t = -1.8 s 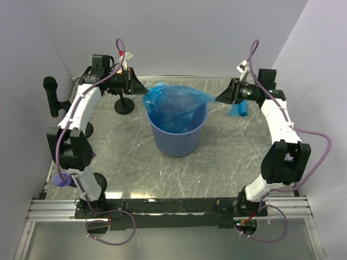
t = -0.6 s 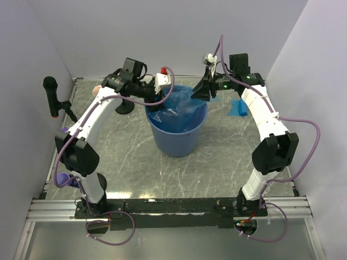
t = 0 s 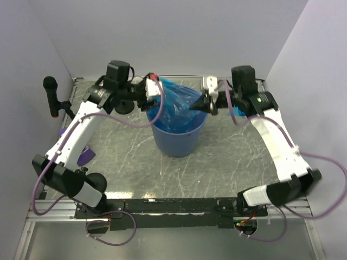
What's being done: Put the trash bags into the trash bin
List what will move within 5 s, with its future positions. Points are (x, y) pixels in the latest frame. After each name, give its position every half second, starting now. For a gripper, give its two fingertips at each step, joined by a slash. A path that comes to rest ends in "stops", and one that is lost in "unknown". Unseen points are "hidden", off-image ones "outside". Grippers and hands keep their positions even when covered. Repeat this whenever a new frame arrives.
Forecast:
translucent blue trash bag: (175, 106) (176, 106) (177, 106) (178, 107) (179, 109) (179, 118) (177, 127) (178, 130) (178, 132) (177, 131) (176, 128)
robot's left gripper: (160, 90)/(162, 104) (179, 98)/(176, 115) (183, 97)/(176, 112) (183, 104)/(177, 113) (176, 107)/(176, 107) (164, 136)/(164, 136) (158, 147)/(158, 147) (149, 144)/(150, 154) (157, 133)/(161, 149) (170, 140)/(171, 146) (165, 140)/(165, 140)
robot's right gripper: (189, 107)/(189, 107) (188, 122)/(188, 122) (189, 125)/(189, 125) (189, 125)/(189, 125) (190, 127)/(190, 127) (187, 147)/(187, 147) (186, 151)/(186, 151) (194, 155)/(194, 152) (207, 150)/(212, 137) (209, 139)/(215, 128) (206, 131)/(206, 131)

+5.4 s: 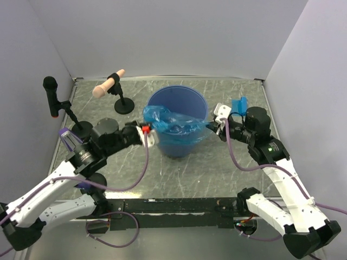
translucent blue trash bag: (176, 125) (175, 112) (174, 111) (173, 113) (172, 115) (172, 119) (172, 118) (171, 119) stops
robot's left gripper: (152, 122)/(152, 122) (139, 94)/(139, 94) (141, 90)/(141, 90) (146, 82)/(146, 82) (143, 75)/(153, 88) (143, 89)/(156, 98) (152, 107)/(153, 108) (142, 102)/(148, 111) (167, 108)/(163, 122) (166, 129)/(160, 142) (158, 138)/(158, 138)
robot's right gripper: (206, 124)/(206, 124) (206, 109)/(206, 109) (209, 110)/(209, 110) (207, 106)/(207, 106) (203, 113)/(208, 104) (196, 107)/(202, 99) (193, 118)/(197, 107) (194, 136)/(193, 121) (191, 135)/(189, 120) (188, 131)/(187, 118) (190, 127)/(190, 127)

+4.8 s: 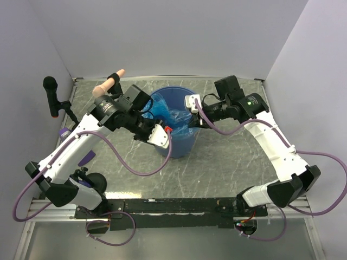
translucent blue trash bag: (169, 118) (169, 122) (169, 126) (173, 130) (174, 132) (174, 128) (175, 120) (175, 112) (177, 112) stops
robot's left gripper: (161, 136)/(158, 142) (158, 144)/(158, 144) (156, 144)/(156, 145) (149, 135)/(153, 146) (146, 130)/(153, 144) (151, 135)/(151, 135) (132, 101)/(132, 101) (132, 94)/(132, 94) (129, 89)/(131, 90) (140, 72)/(151, 85) (164, 86)/(169, 99)
robot's right gripper: (188, 126)/(188, 126) (195, 144)/(195, 144) (198, 148)/(198, 148) (202, 148)/(202, 148) (202, 145)/(207, 133) (202, 133)/(202, 133) (206, 111)/(206, 111) (208, 99)/(208, 99) (208, 96)/(208, 96) (206, 97)/(206, 97) (207, 89)/(207, 89)

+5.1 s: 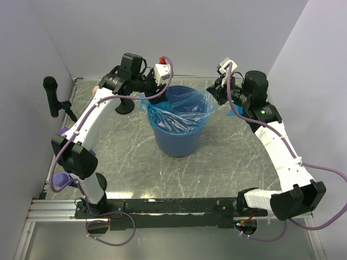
robot's left gripper: (164, 89)/(168, 99) (162, 87)/(162, 87) (160, 84)/(160, 84) (158, 79)/(158, 79) (154, 100)/(154, 100) (138, 103)/(142, 107) (146, 81)/(150, 92) (159, 92)/(159, 103) (159, 97)/(159, 101) (155, 111)/(155, 111) (155, 120)/(155, 120)
robot's right gripper: (208, 88)/(208, 88) (207, 87)/(207, 87) (205, 90)/(205, 90) (205, 89)/(205, 89) (203, 105)/(203, 105) (211, 110)/(213, 108) (215, 97)/(219, 92) (196, 104)/(199, 97) (194, 103)/(194, 103) (197, 122)/(197, 122) (201, 130)/(201, 130)

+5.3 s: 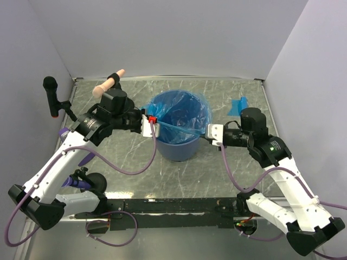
translucent blue trash bag: (178, 115) (176, 111) (175, 111) (177, 112) (182, 116) (183, 117) (182, 118) (180, 121) (178, 123) stops
robot's left gripper: (155, 119)/(155, 119) (154, 116)/(154, 116) (155, 112)/(155, 112) (154, 113)/(154, 113) (163, 125)/(163, 125) (159, 134)/(159, 134) (160, 133)/(160, 133) (154, 132)/(154, 135) (144, 120)/(150, 136) (135, 108)/(147, 119) (151, 119)/(155, 124)
robot's right gripper: (200, 135)/(200, 135) (194, 129)/(195, 121) (188, 122)/(190, 111) (192, 116)/(192, 116) (200, 138)/(200, 138) (197, 145)/(197, 145) (195, 140)/(195, 140) (197, 144)/(198, 142) (207, 133)/(213, 122) (206, 120)/(217, 110) (209, 113)/(210, 112)

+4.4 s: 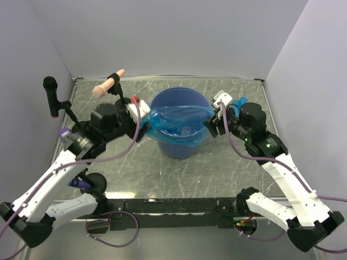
translucent blue trash bag: (178, 125) (178, 124) (178, 122) (179, 114) (180, 107) (183, 115) (183, 115) (184, 113) stops
robot's left gripper: (140, 113)/(150, 127) (147, 115)/(154, 125) (151, 112)/(151, 112) (145, 97)/(145, 97) (144, 96)/(144, 96) (151, 85)/(157, 96) (178, 91)/(181, 97) (170, 90)/(170, 90) (164, 88)/(164, 88) (161, 82)/(162, 82) (159, 93)/(167, 100)
robot's right gripper: (204, 122)/(214, 111) (209, 113)/(213, 110) (211, 107)/(211, 107) (210, 96)/(210, 96) (213, 91)/(213, 91) (211, 86)/(211, 86) (211, 86)/(211, 86) (211, 88)/(211, 88) (209, 91)/(209, 91) (217, 94)/(217, 94) (219, 94)/(219, 94)

